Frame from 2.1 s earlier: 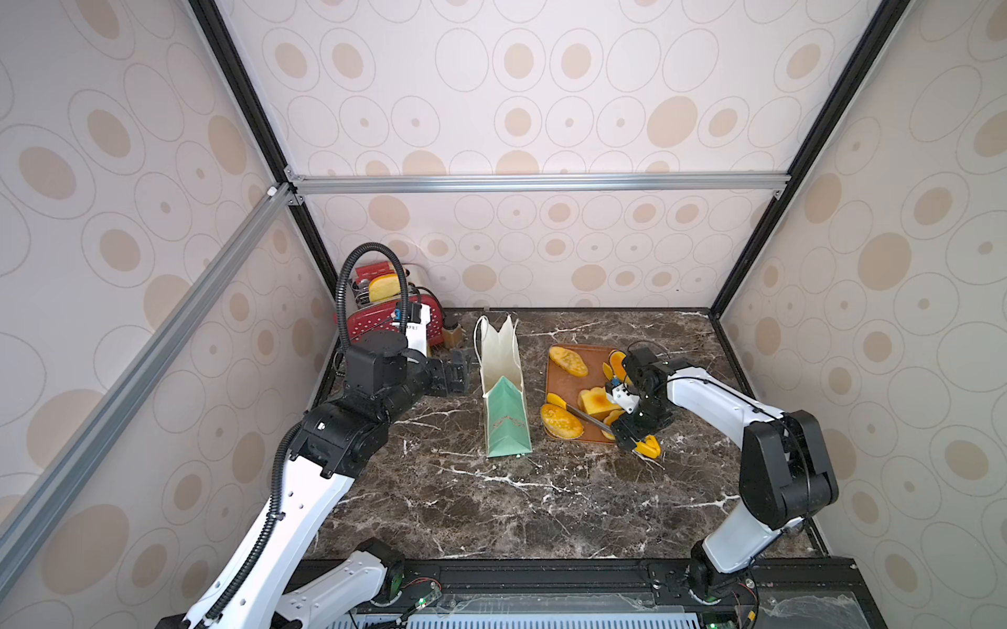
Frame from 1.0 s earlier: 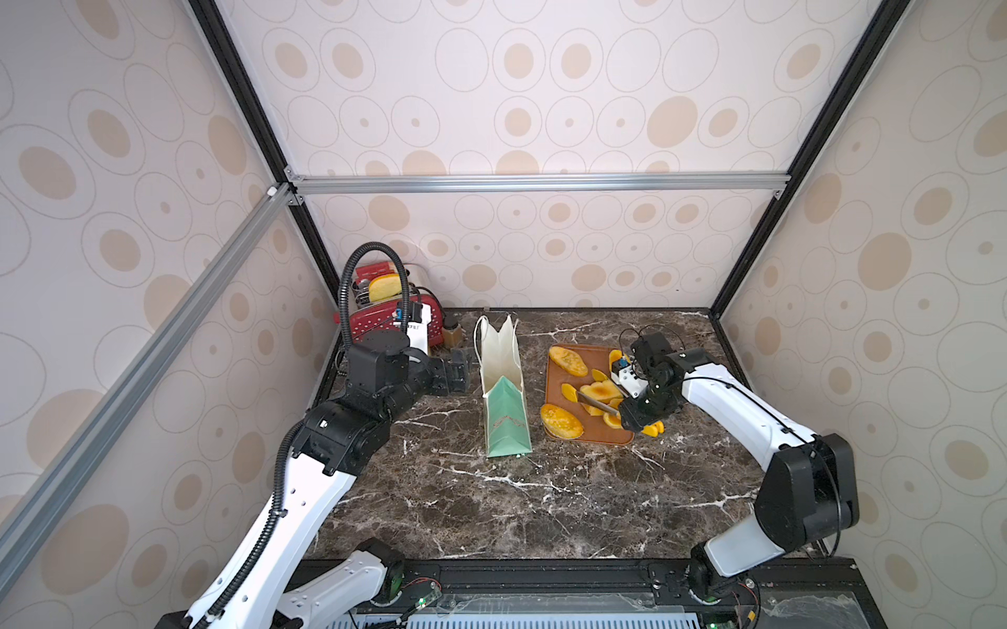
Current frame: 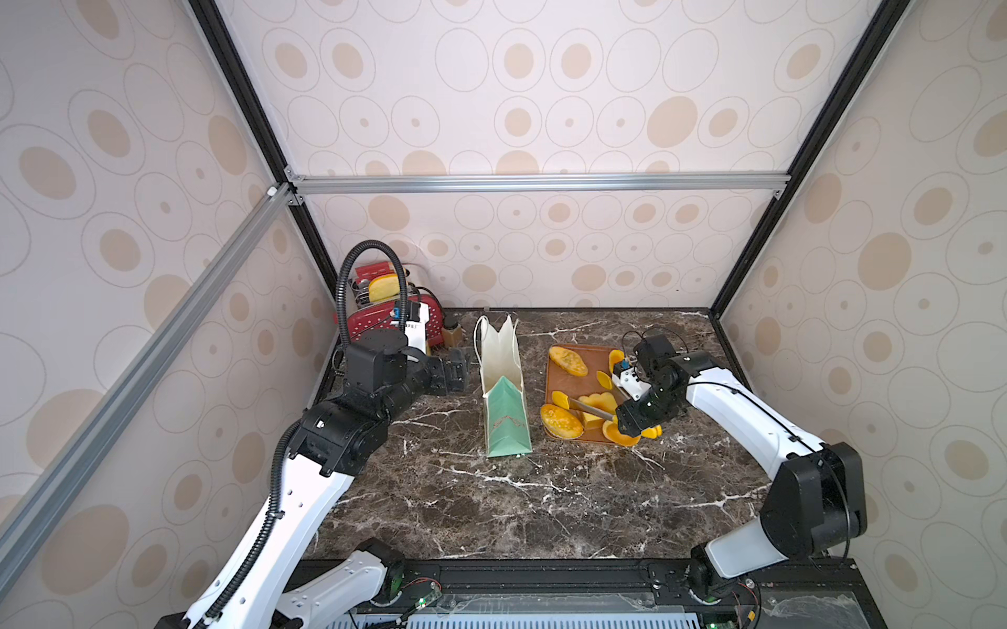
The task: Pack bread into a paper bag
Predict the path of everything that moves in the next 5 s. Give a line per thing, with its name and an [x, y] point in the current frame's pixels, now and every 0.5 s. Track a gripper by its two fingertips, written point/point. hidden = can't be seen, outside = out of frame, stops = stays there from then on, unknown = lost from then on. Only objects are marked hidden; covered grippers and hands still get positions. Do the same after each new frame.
yellow-tipped metal tongs: [609, 410] [620, 388] [617, 377] [605, 376] [606, 374] [594, 354] [570, 319] [549, 329] [543, 336] stops
pale oval bread roll: [568, 360] [568, 360] [568, 360] [568, 360] [572, 357] [556, 326] [521, 272] [498, 278] [489, 282] [494, 308] [510, 360]
left gripper: [466, 355]/[464, 387] [467, 352]/[466, 384] [467, 345]/[466, 377] [470, 336]/[470, 367] [470, 335]/[470, 366] [474, 332]/[473, 363] [480, 326]/[479, 357] [473, 331]/[473, 361] stops
right gripper: [620, 426]/[637, 412] [632, 412]/[648, 398] [629, 401]/[647, 387] [616, 392]/[635, 378] [615, 388]/[632, 375] [609, 376]/[624, 363] [596, 356]/[612, 341] [577, 370]/[594, 355] [567, 377]/[584, 361] [564, 379]/[584, 361] [562, 385]/[587, 363]

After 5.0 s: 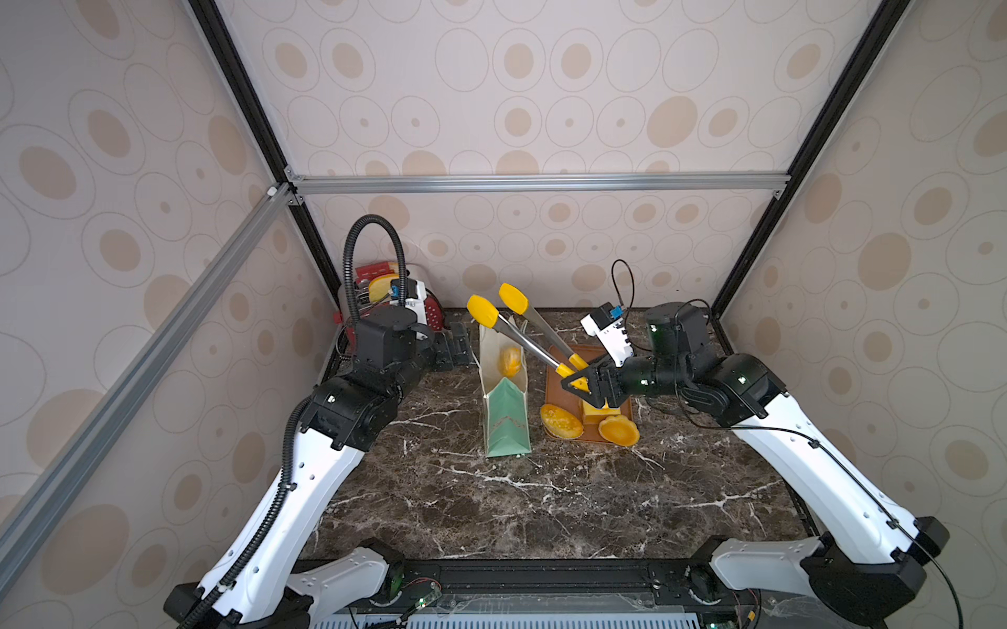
yellow-tipped metal tongs: [541, 343] [588, 329] [636, 314] [648, 368] [647, 379] [647, 384] [650, 374] [596, 310] [547, 326] [543, 339] [575, 327]
yellow boat-shaped pastry: hidden hidden [622, 368] [622, 368] [622, 368] [622, 368] [625, 354] [555, 278] [494, 296] [496, 335] hidden
right gripper: [562, 385]/[587, 363] [605, 372]/[631, 354] [648, 359]/[675, 344] [653, 392]/[681, 384] [651, 393]/[672, 385] [650, 396]/[667, 387] [656, 390]/[672, 381] [618, 351]/[636, 335] [578, 368]/[597, 351] [573, 379]/[595, 359] [599, 370]/[626, 350]

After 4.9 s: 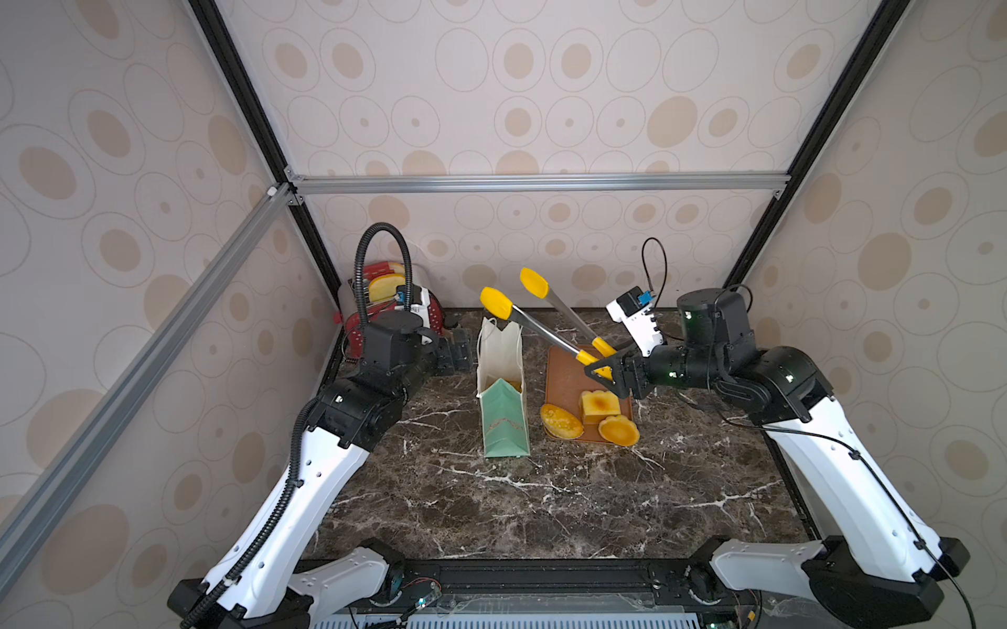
yellow-tipped metal tongs: [559, 330] [620, 351] [628, 411] [606, 435] [601, 435] [601, 416] [596, 358] [577, 325] [552, 330] [555, 338] [607, 335]
golden oval bread loaf: [562, 421] [562, 421] [562, 421] [562, 421] [563, 421] [563, 398] [556, 333] [525, 291] [496, 317] [500, 385] [500, 390]
right gripper: [585, 373]/[610, 352] [637, 389]/[662, 371] [642, 434]/[660, 417] [620, 451]/[634, 435] [613, 448]/[625, 433] [616, 433]/[629, 420] [622, 393]/[638, 378] [608, 365]/[627, 348] [586, 367]/[606, 351] [590, 374]/[615, 355] [627, 374]/[655, 354]

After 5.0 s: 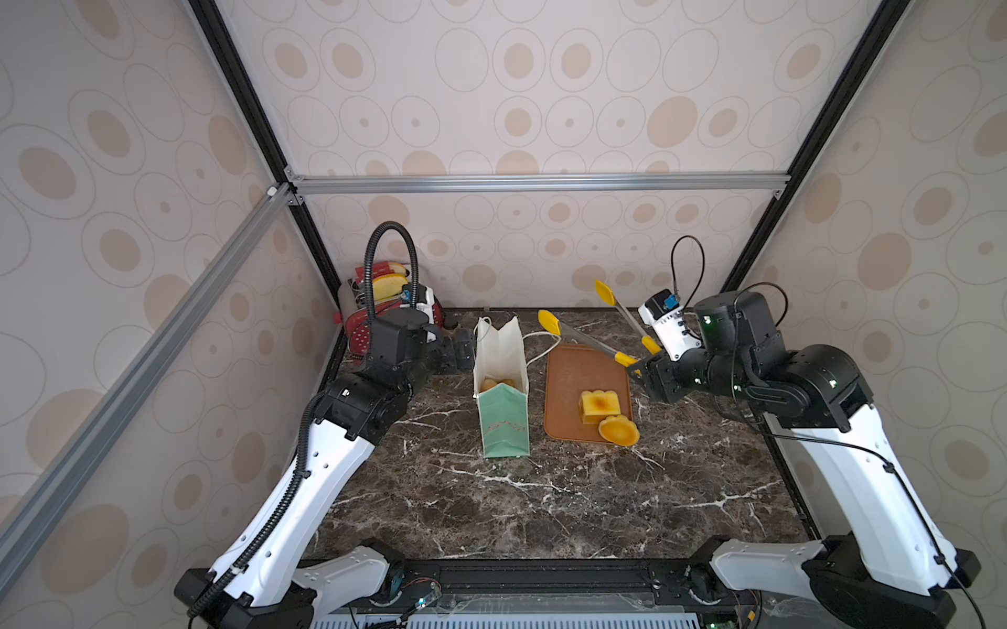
yellow-tipped metal tongs: [610, 335] [648, 387] [643, 377] [640, 373] [640, 373] [640, 373] [642, 374] [649, 376] [659, 360] [659, 350] [642, 340]
right gripper: [629, 374]/[658, 354] [659, 414]/[661, 384] [649, 401]/[645, 371] [632, 356]/[630, 332] [624, 337]/[628, 320] [615, 344]/[629, 336] [615, 347]/[635, 345] [630, 341]/[649, 341] [656, 321]/[672, 321] [659, 327]/[675, 329] [642, 327]/[657, 333]

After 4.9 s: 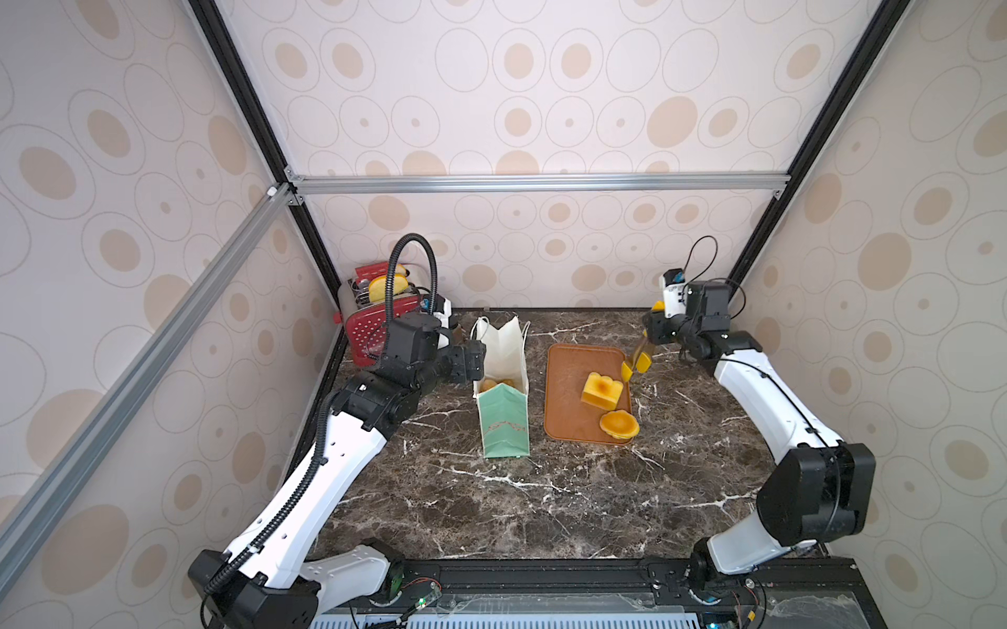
yellow-tipped metal tongs: [647, 338] [625, 346] [613, 325] [624, 362] [625, 400] [666, 423] [697, 436] [697, 436] [697, 436] [701, 423] [683, 409]
right gripper: [647, 326]/[662, 332] [622, 335]/[637, 337] [610, 318]/[625, 321] [626, 371]/[642, 368] [631, 426]/[648, 420] [637, 431]/[646, 416] [652, 445]/[665, 431] [667, 469]/[699, 472] [672, 456]/[711, 470] [669, 439]/[702, 452] [665, 424]/[693, 429]

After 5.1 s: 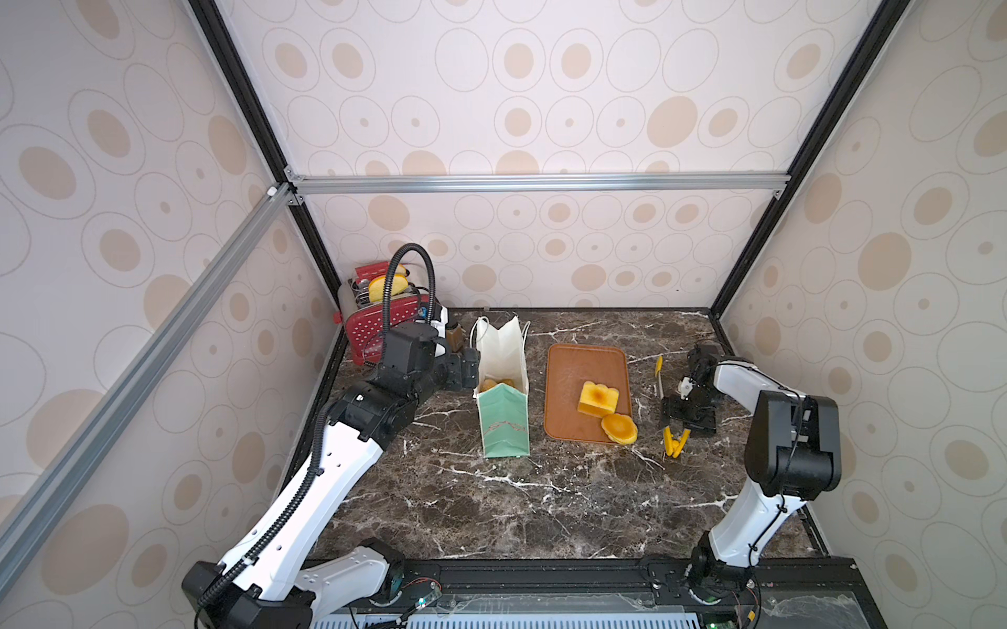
yellow-tipped metal tongs: [680, 407] [674, 407] [670, 404] [670, 404] [675, 407] [673, 376] [657, 390] [646, 401] [642, 407] [638, 412] [631, 409]
right gripper: [664, 421]/[692, 426] [655, 418]/[691, 425] [649, 414]/[686, 423] [647, 412]/[686, 422] [660, 413]/[689, 418] [671, 392]/[695, 386] [658, 406]/[680, 395] [649, 415]/[669, 403] [645, 418]/[665, 406] [641, 420]/[660, 408] [634, 418]/[651, 406]

